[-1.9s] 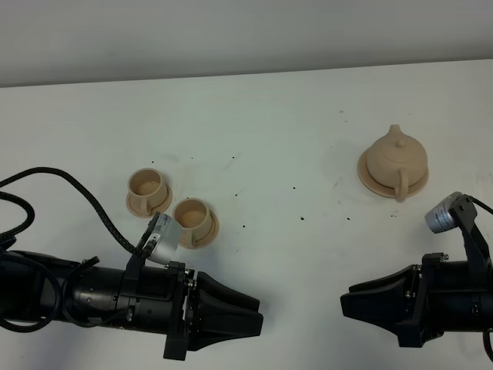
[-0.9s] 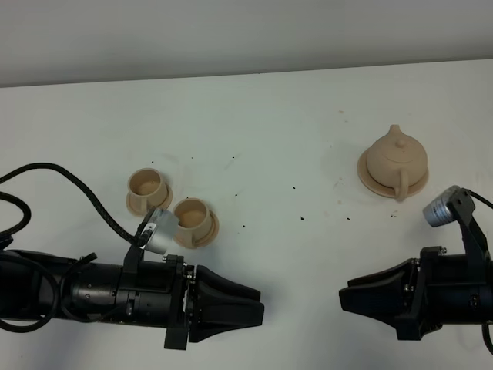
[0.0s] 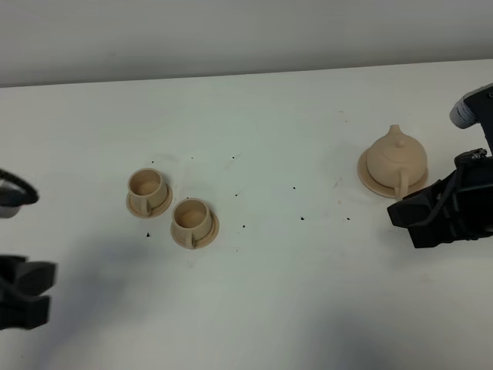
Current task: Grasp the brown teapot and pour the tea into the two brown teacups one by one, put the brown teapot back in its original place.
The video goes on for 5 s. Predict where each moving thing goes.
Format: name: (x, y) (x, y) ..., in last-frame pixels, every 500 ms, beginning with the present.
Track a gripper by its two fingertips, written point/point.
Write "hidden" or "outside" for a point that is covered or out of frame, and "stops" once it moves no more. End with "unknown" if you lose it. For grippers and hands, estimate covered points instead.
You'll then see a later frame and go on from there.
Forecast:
right gripper: (390, 216)/(400, 207) (391, 213)/(401, 203) (391, 213)/(401, 203) (392, 209)/(402, 200) (390, 206)/(400, 197) (381, 190)/(394, 184) (372, 171)/(388, 168) (363, 154)/(382, 154) (378, 173)/(397, 173) (387, 187)/(406, 186) (393, 180)/(413, 179)

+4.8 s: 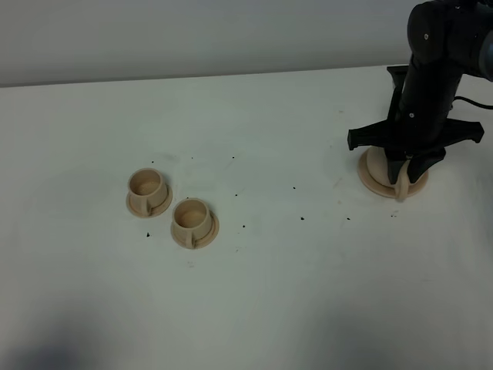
brown teapot: (397, 161) (397, 161) (397, 161) (397, 161) (397, 161) (397, 161) (398, 161) (399, 161) (405, 145) (374, 132) (305, 129)
right gripper: (393, 183)/(412, 182) (395, 173)/(414, 172) (391, 174)/(414, 172) (388, 177)/(414, 175) (387, 183)/(413, 182) (393, 184)/(416, 183) (402, 185)/(418, 184) (408, 185)/(420, 184) (414, 169)/(427, 167) (389, 153)/(400, 149) (326, 149)/(335, 144)

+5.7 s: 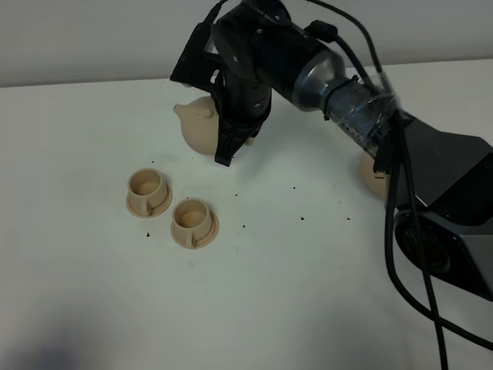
brown teapot: (210, 126) (197, 150) (200, 155) (191, 164) (187, 164) (184, 165) hidden hidden hidden (183, 154) (181, 154)
right gripper: (241, 144)/(246, 136) (228, 162)/(232, 154) (231, 163)/(235, 155) (223, 167)/(226, 158) (219, 163)/(221, 155) (215, 159)/(217, 150) (212, 152)/(213, 143) (212, 147)/(212, 139) (213, 143)/(212, 134) (215, 139)/(213, 130) (213, 138)/(210, 128)

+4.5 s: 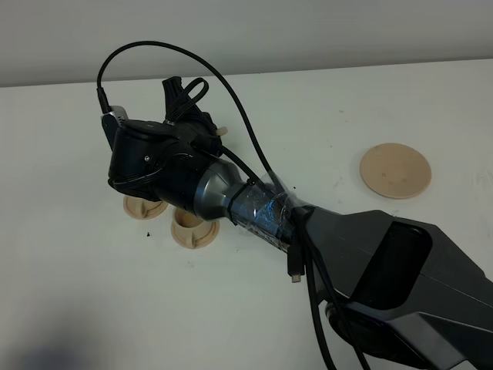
right gripper: (215, 139)/(213, 129) (212, 138)/(210, 128) (210, 136)/(207, 127) (209, 134)/(205, 125) (209, 132)/(205, 122) (209, 128)/(205, 119) (209, 125)/(205, 116) (206, 124)/(201, 116) (205, 124)/(200, 116) (205, 124)/(200, 116) (207, 127)/(203, 119)

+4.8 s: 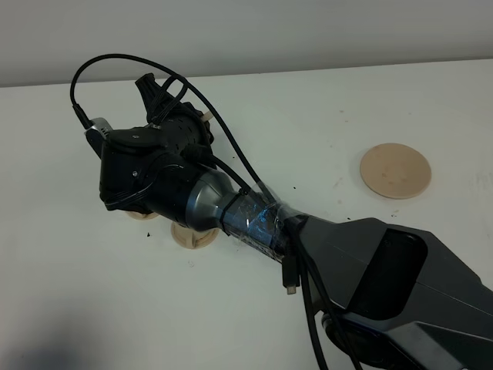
brown teapot: (175, 151) (179, 152) (179, 145) (179, 131) (192, 135) (195, 139) (197, 143) (203, 146) (216, 149) (239, 160) (259, 179)
right gripper: (205, 124)/(200, 116) (210, 132)/(207, 123) (211, 136)/(210, 127) (211, 136)/(214, 128) (223, 151)/(227, 143) (225, 155)/(230, 147) (228, 159)/(232, 151) (233, 163)/(237, 154) (246, 164)/(250, 156) (270, 175)/(274, 166) (292, 192)/(296, 183)

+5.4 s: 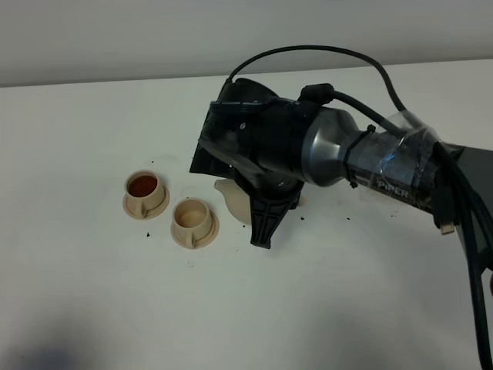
brown teapot: (255, 197) (240, 199) hidden hidden (232, 198) (231, 195) (226, 192) (225, 190) (226, 188) (225, 186) (223, 184)
right gripper: (290, 206)/(293, 197) (276, 200)/(278, 191) (269, 198)/(270, 189) (267, 191)/(267, 182) (266, 191)/(264, 182) (263, 182)/(260, 173) (257, 174)/(253, 166) (254, 169)/(250, 161) (254, 164)/(250, 156) (251, 160)/(246, 152) (247, 155)/(242, 148)

